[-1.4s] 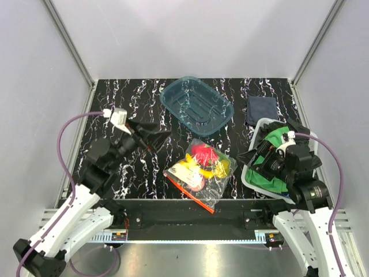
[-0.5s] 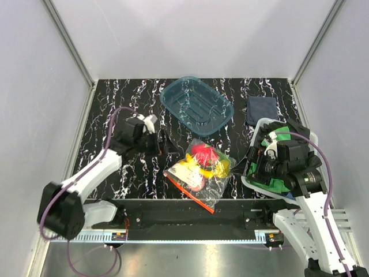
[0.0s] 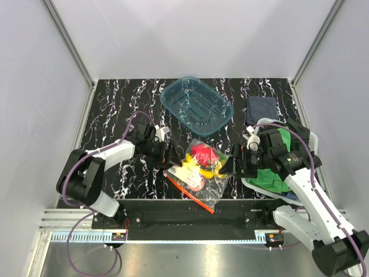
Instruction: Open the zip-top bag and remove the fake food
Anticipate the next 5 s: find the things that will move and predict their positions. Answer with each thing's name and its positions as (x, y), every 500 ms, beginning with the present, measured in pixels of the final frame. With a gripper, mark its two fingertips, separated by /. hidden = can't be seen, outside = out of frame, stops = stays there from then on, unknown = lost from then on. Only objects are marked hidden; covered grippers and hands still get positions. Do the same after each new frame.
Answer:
clear zip-top bag of fake fruit with orange zipper: (201, 173) (199, 172) (198, 170) (197, 169) (199, 166) (199, 164) (201, 164) (204, 166) (203, 170) (202, 172) (202, 169)
pink-purple fake onion: (196, 182) hidden hidden hidden hidden hidden (215, 170) (224, 165) (223, 170) (219, 177) (221, 171)
robot's left gripper: (170, 167)/(182, 165) (175, 172)/(178, 171) (176, 167)/(176, 167) (176, 158)/(176, 158) (175, 154)/(175, 154) (175, 152)/(175, 149) (163, 146)/(173, 137) (174, 145)/(179, 149) (182, 154)/(185, 158) (188, 154)/(188, 154) (189, 150)/(189, 150)
robot's right gripper: (220, 172)/(233, 175) (200, 186)/(214, 182) (184, 183)/(200, 173) (177, 178)/(191, 164) (180, 171)/(189, 161) (183, 161)/(183, 161) (192, 155)/(192, 155) (197, 159)/(197, 159) (194, 159)/(194, 159) (194, 157)/(198, 152) (189, 162)/(197, 152)

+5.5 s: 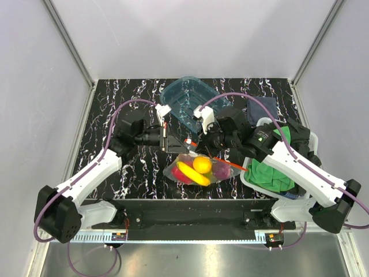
clear zip-top bag of fake fruit with orange zipper: (202, 168) (205, 170) (206, 171) (204, 171) (202, 171) (202, 170) (202, 169) (201, 169) (200, 168) (197, 167) (190, 161)
pink-purple fake onion: (221, 170) (224, 172) (225, 173) (224, 175) (223, 172) (223, 171) (223, 170) (222, 171) (220, 171) (217, 172) (207, 169)
robot's left gripper: (189, 150)/(189, 150) (190, 151)/(192, 152) (192, 153)/(193, 154) (192, 154)/(192, 154) (192, 154)/(192, 154) (192, 153)/(192, 153) (192, 153)/(192, 153) (191, 152)/(193, 153) (192, 151)/(192, 151) (189, 150)/(189, 150) (175, 131)/(175, 131)
robot's right gripper: (196, 150)/(196, 150) (196, 153)/(196, 153) (195, 155)/(195, 155) (195, 154)/(195, 154) (193, 153)/(194, 153) (187, 146)/(190, 141) (188, 146)/(190, 142) (188, 143)/(188, 143) (189, 142)/(189, 142) (197, 149)/(197, 149) (211, 163)/(211, 163)

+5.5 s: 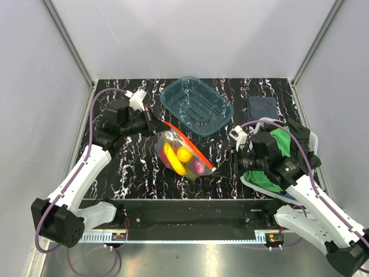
clear zip-top bag of fake fruit with orange zipper: (182, 153) (182, 153) (184, 154) (185, 155) (185, 155) (183, 157) (180, 158) (179, 158) (179, 158) (178, 161) (179, 163)
pink-purple fake onion: (197, 166) (197, 162) (200, 162) (201, 162) (201, 162) (198, 166) (194, 168) (192, 168) (191, 169) (186, 172) (184, 175)
robot's left gripper: (169, 127)/(169, 127) (170, 131)/(170, 131) (171, 134)/(171, 134) (171, 135)/(171, 135) (172, 136)/(172, 136) (170, 136)/(173, 136) (148, 152)/(159, 143) (154, 167)/(164, 155) (169, 160)/(169, 160) (167, 146)/(167, 146) (180, 149)/(180, 149)
robot's right gripper: (214, 173)/(216, 172) (195, 147)/(205, 143) (198, 148)/(209, 142) (193, 146)/(201, 142) (195, 143)/(199, 141) (195, 148)/(195, 148) (181, 148)/(181, 148) (181, 144)/(181, 144) (182, 144)/(182, 144) (187, 146)/(187, 146) (203, 155)/(213, 154)

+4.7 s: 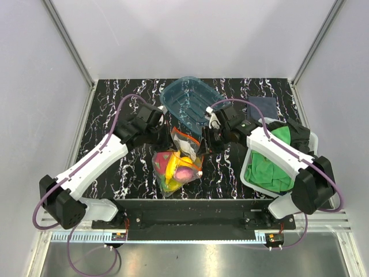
clear zip-top bag of fake fruit with orange zipper: (178, 163) (180, 163) (182, 166) (182, 167) (180, 169) (177, 171) (174, 173) (174, 174) (172, 174) stops
pink-purple fake onion: (183, 174) (184, 176) (188, 177) (188, 179) (186, 181) (185, 183) (183, 185) (180, 187) (177, 187) (174, 186) (174, 184)
robot's left gripper: (176, 149)/(176, 149) (181, 149)/(181, 149) (185, 146)/(185, 146) (190, 147)/(190, 147) (189, 149)/(189, 149) (189, 154)/(189, 154) (187, 156)/(187, 156) (185, 157)/(185, 157) (189, 154)/(189, 154) stops
robot's right gripper: (197, 155)/(201, 156) (197, 147)/(207, 146) (186, 165)/(193, 165) (186, 173)/(197, 174) (183, 175)/(195, 176) (179, 180)/(190, 181) (183, 181)/(186, 181) (183, 177)/(186, 177) (179, 184)/(188, 184) (174, 185)/(185, 185) (186, 174)/(195, 175)

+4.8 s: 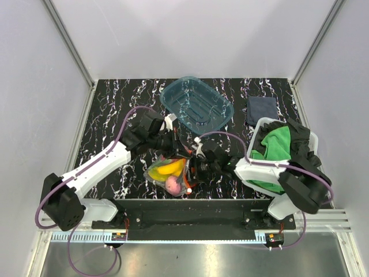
clear zip-top bag of fake fruit with orange zipper: (170, 173) (172, 171) (172, 172) (172, 172) (173, 170) (173, 169) (170, 170) (175, 169) (170, 157) (168, 157) (166, 157)
pink-purple fake onion: (174, 185) (175, 183) (175, 183) (174, 182) (173, 179) (168, 177) (163, 176) (172, 178) (170, 174) (168, 175) (167, 177)
robot's left gripper: (190, 157)/(190, 157) (188, 155)/(188, 155) (190, 155)/(190, 155) (194, 158)/(194, 158) (197, 160)/(197, 160) (192, 161)/(192, 161) (185, 162)/(185, 162) (192, 152)/(192, 152) (164, 144)/(164, 144) (153, 146)/(164, 144) (153, 145)/(153, 145)
robot's right gripper: (177, 181)/(187, 182) (184, 177)/(190, 177) (175, 177)/(182, 177) (174, 184)/(182, 184) (174, 179)/(182, 179) (181, 177)/(183, 177) (180, 162)/(184, 162) (187, 173)/(193, 174) (181, 149)/(181, 149) (175, 149)/(175, 149) (175, 149)/(175, 149)

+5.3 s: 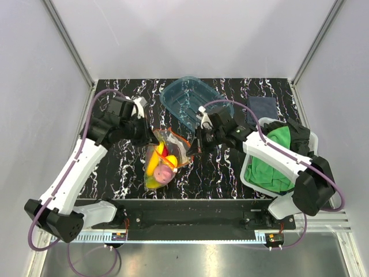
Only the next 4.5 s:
clear zip-top bag of fake fruit with orange zipper: (166, 157) (169, 159) (172, 162) (173, 164) (175, 166) (176, 168) (176, 167) stops
pink-purple fake onion: (163, 174) (167, 174) (172, 174) (175, 175) (180, 179) (183, 181) (189, 168) (204, 127) (215, 113) (216, 112)
robot's left gripper: (159, 143)/(159, 143) (176, 144)/(176, 144) (178, 144)/(178, 144) (187, 146)/(187, 146) (196, 154)/(196, 154) (198, 155)/(198, 155) (186, 154)/(186, 154) (186, 154)/(186, 154) (182, 151)/(182, 151) (184, 152)/(184, 152)
robot's right gripper: (187, 155)/(187, 155) (195, 157)/(202, 157) (180, 152)/(186, 153) (177, 168)/(183, 170) (176, 175)/(185, 178) (180, 178)/(186, 180) (185, 164)/(193, 166) (201, 121)/(211, 123) (211, 110)/(222, 112) (212, 109)/(228, 112)

